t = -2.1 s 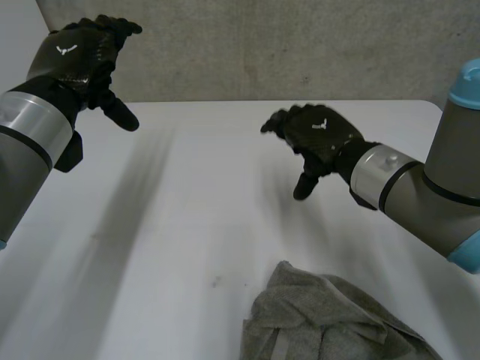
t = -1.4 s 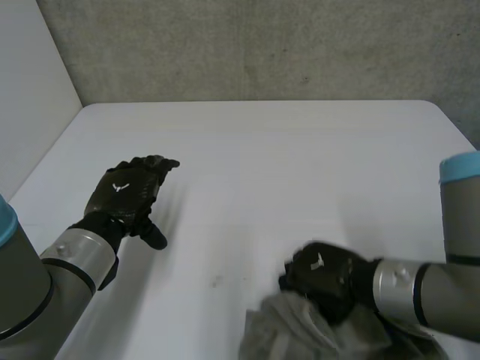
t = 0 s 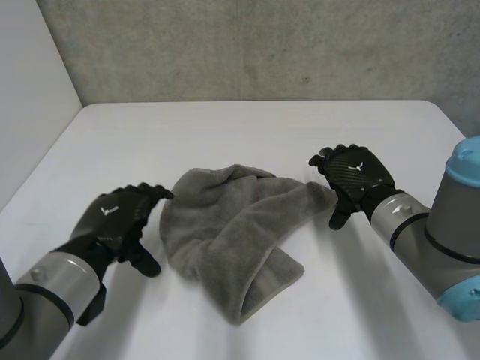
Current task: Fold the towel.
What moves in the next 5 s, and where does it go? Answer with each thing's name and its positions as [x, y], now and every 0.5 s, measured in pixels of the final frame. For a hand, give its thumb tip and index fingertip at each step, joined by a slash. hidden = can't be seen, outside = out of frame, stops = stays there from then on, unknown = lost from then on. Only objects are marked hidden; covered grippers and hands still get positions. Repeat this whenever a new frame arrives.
gray towel: [235, 231] [235, 229] [235, 179] [247, 192] [251, 206] [251, 207] [261, 212] [274, 217] [275, 217] [277, 217] [270, 203]
left hand: [156, 272]/[172, 196] [181, 261]/[193, 220] [145, 165]/[159, 138] [146, 170]/[165, 122] [169, 198]/[184, 151] [191, 214]/[198, 181] [180, 210]/[189, 182] [161, 200]/[175, 173] [176, 196]/[186, 172] [190, 192]/[197, 172] [192, 178]/[198, 159]
right hand: [334, 227]/[311, 163] [325, 202]/[311, 168] [348, 137]/[335, 112] [350, 160]/[336, 132] [346, 183]/[333, 155] [346, 191]/[333, 163] [351, 199]/[332, 173] [357, 205]/[331, 181] [359, 204]/[335, 179] [362, 203]/[340, 177] [361, 192]/[342, 166]

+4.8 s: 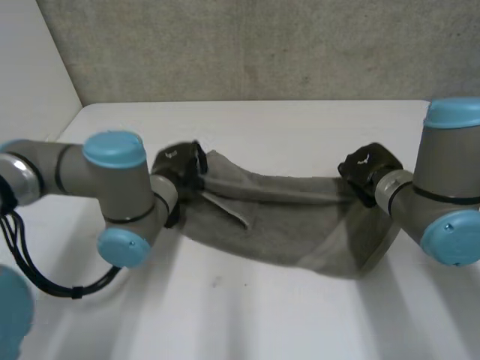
gray towel: [277, 217] [255, 173] [232, 130] [223, 137] [231, 189] [235, 191] [237, 190] [238, 189] stops
left hand: [199, 189]/[205, 171] [176, 153]/[183, 135] [152, 117]/[161, 99] [150, 147]/[163, 127] [157, 231]/[176, 202] [136, 243]/[158, 203] [129, 240]/[146, 208] [121, 236]/[134, 212] [116, 240]/[128, 218] [115, 240]/[128, 216] [115, 221]/[125, 204]
right hand: [363, 202]/[343, 176] [358, 173]/[338, 146] [352, 143]/[333, 115] [348, 163]/[327, 135] [351, 220]/[333, 192] [359, 222]/[345, 195] stops

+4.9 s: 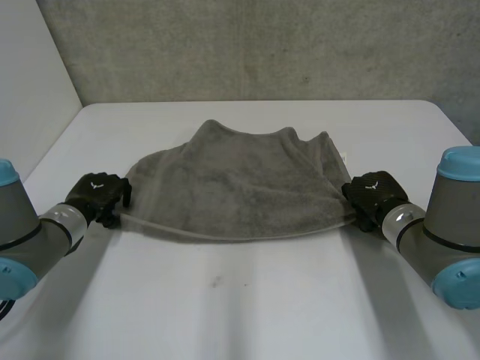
gray towel: [239, 187] [239, 181] [258, 210] [254, 195] [250, 180] [253, 182] [253, 182] [250, 178] [249, 202] [245, 185] [241, 163]
left hand: [117, 223]/[126, 206] [109, 212]/[119, 196] [97, 241]/[113, 224] [105, 222]/[118, 206] [114, 203]/[123, 187] [104, 199]/[112, 183] [98, 199]/[106, 183] [98, 199]/[105, 183] [81, 197]/[93, 182] [85, 160]/[96, 144] [99, 132]/[108, 116]
right hand: [361, 226]/[347, 198] [365, 216]/[351, 189] [399, 256]/[367, 229] [377, 242]/[348, 215] [355, 229]/[329, 201] [374, 248]/[359, 205] [389, 241]/[380, 201] [396, 213]/[388, 189] [421, 200]/[404, 178] [414, 160]/[396, 136] [395, 133]/[382, 108]

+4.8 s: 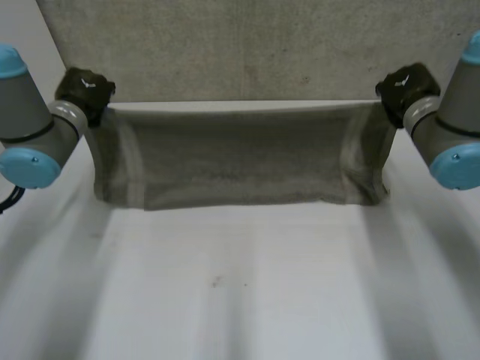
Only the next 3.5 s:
gray towel: [240, 156] [242, 174] [245, 192] [247, 209] [249, 205] [250, 200] [277, 201] [267, 204]
left hand: [97, 124]/[105, 107] [103, 145]/[112, 128] [108, 165]/[118, 149] [114, 186]/[125, 170] [118, 197]/[133, 158] [122, 207]/[140, 146] [124, 211]/[143, 145] [118, 208]/[136, 141]
right hand: [395, 124]/[382, 98] [396, 147]/[381, 122] [396, 169]/[381, 145] [397, 192]/[380, 169] [399, 209]/[383, 181] [401, 226]/[386, 194] [442, 212]/[431, 190] [286, 194]/[264, 162]

